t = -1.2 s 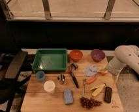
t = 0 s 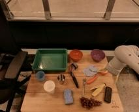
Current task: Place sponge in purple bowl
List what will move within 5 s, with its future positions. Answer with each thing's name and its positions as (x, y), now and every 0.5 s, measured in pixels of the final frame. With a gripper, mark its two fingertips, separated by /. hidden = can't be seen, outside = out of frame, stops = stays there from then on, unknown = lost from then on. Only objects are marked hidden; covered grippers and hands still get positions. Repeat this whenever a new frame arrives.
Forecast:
robot's right gripper: (113, 83)/(98, 73) (113, 83)/(98, 73) (113, 83)/(98, 73) (107, 83)/(90, 78) (93, 86)/(76, 86) (92, 86)/(75, 87) (82, 86)/(67, 90) (75, 90)/(60, 95) (75, 95)/(60, 99) (72, 98)/(65, 100) (69, 98)/(68, 99)

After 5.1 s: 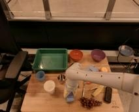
blue sponge: (70, 95) (73, 86) (77, 78) (81, 73) (89, 64) (92, 61) (95, 59) (94, 54) (95, 51) (97, 52) (98, 53)
robot's right gripper: (70, 97)/(69, 97) (75, 83)/(74, 83) (76, 79)/(75, 79) (80, 74)/(79, 74) (90, 64)/(89, 64) (95, 60)/(94, 60) (95, 60)/(94, 59) (93, 55)/(92, 54) (95, 52)/(94, 52) (99, 55)/(95, 51) (102, 58)/(94, 49)

